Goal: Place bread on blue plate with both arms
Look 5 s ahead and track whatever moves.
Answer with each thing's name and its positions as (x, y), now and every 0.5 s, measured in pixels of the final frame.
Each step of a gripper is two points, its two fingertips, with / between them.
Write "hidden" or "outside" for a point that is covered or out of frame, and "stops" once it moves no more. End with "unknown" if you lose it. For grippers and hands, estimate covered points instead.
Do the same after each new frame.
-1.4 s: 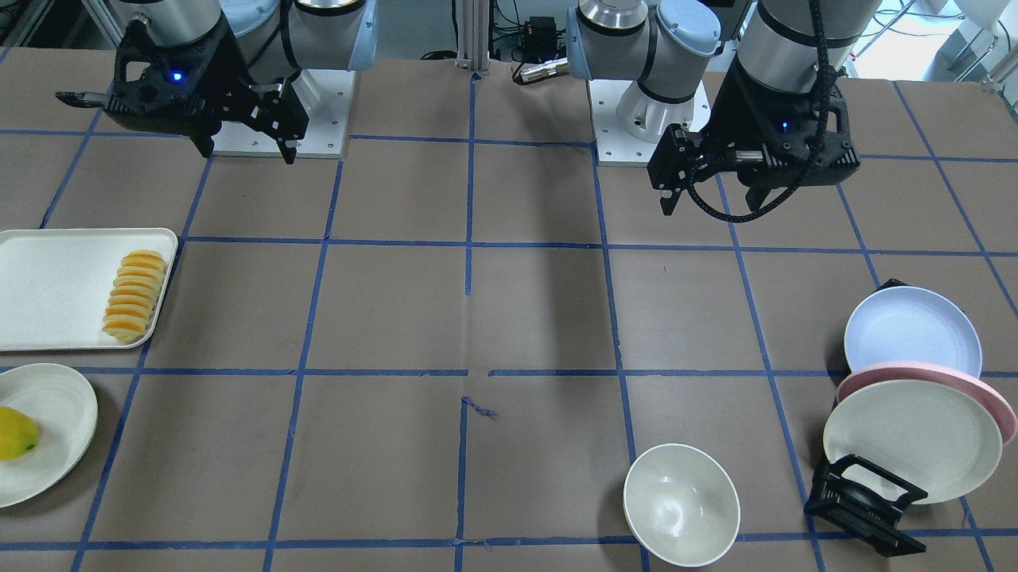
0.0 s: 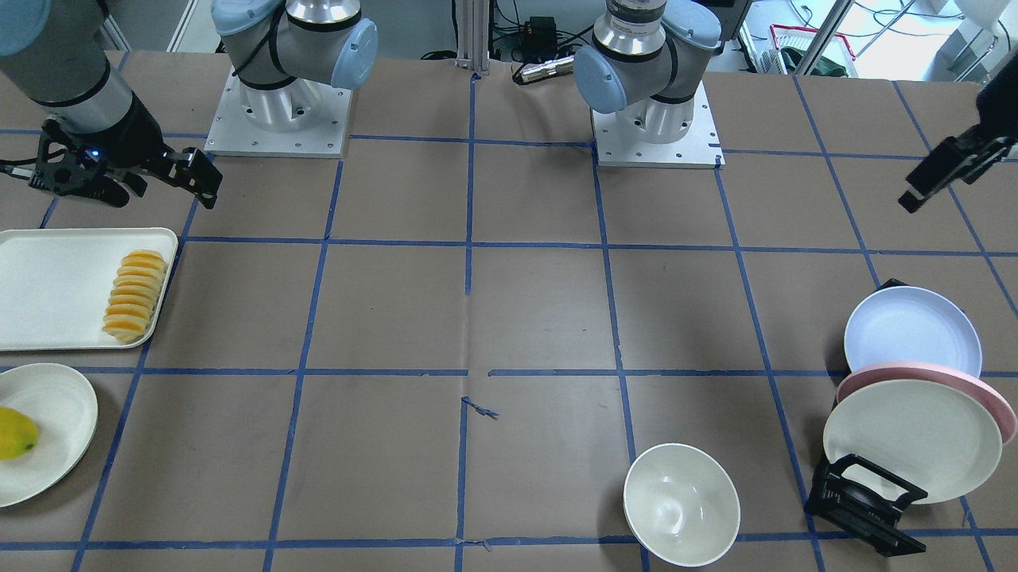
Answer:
sliced yellow bread loaf: (135, 296) (135, 296) (135, 296) (135, 296) (135, 296) (135, 296) (127, 292) (113, 286) (102, 280) (154, 292) (262, 317)
light blue plate: (913, 338) (913, 338) (913, 338) (913, 338) (909, 331) (931, 308) (871, 299) (731, 304) (595, 312) (508, 344) (474, 360)
robot's left gripper: (959, 183)/(907, 208) (996, 234)/(963, 262) (972, 280)/(944, 307) (951, 298)/(930, 317) (940, 305)/(939, 306) (977, 283)/(977, 283) (968, 238)/(968, 238) (840, 216)/(840, 216) (654, 291)/(654, 291) (553, 332)/(553, 332) (528, 348)/(528, 348)
robot's right gripper: (211, 204)/(146, 193) (150, 226)/(86, 218) (141, 245)/(80, 242) (144, 259)/(86, 258) (146, 278)/(89, 278) (153, 281)/(97, 281) (152, 286)/(109, 286) (137, 284)/(126, 284) (111, 267)/(101, 267) (147, 277)/(140, 277) (284, 296)/(277, 296)

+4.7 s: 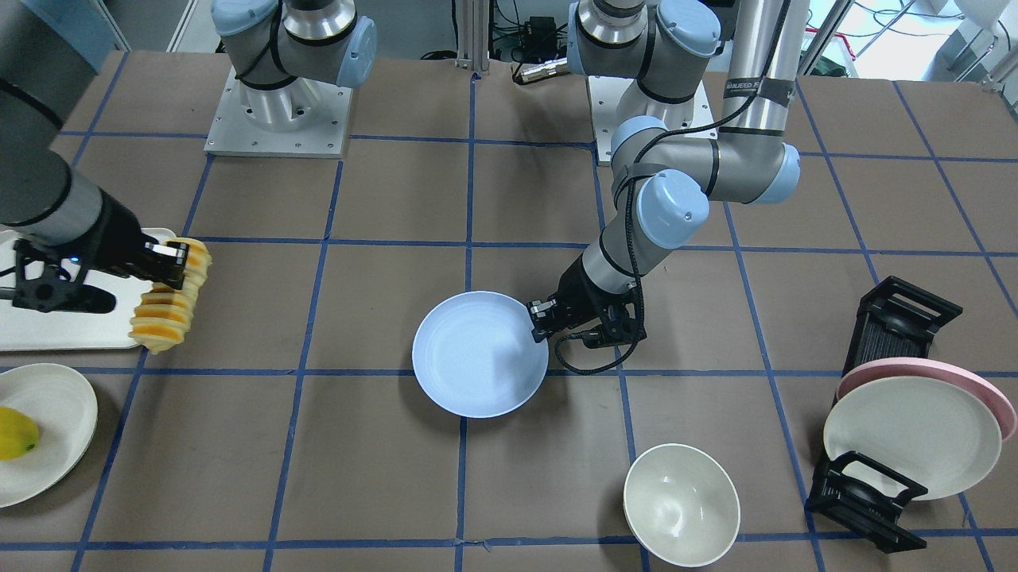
sliced yellow bread loaf: (170, 296) (304, 327) (385, 345) (436, 355) (466, 360) stops
robot's left gripper: (539, 336)/(539, 336) (540, 354)/(529, 355) (622, 336)/(567, 343) (706, 273)/(638, 273) (726, 216)/(652, 206) (748, 205)/(670, 198) (741, 200)/(665, 193) (746, 200)/(669, 193) stops
robot's right gripper: (179, 282)/(172, 282) (327, 306)/(320, 306) (403, 323)/(396, 323) (456, 331)/(449, 331) (468, 344)/(463, 344) (491, 343)/(460, 345) (497, 338)/(438, 342) (402, 305)/(335, 304) (325, 209)/(251, 203) (309, 142)/(233, 134) (307, 133)/(231, 125)

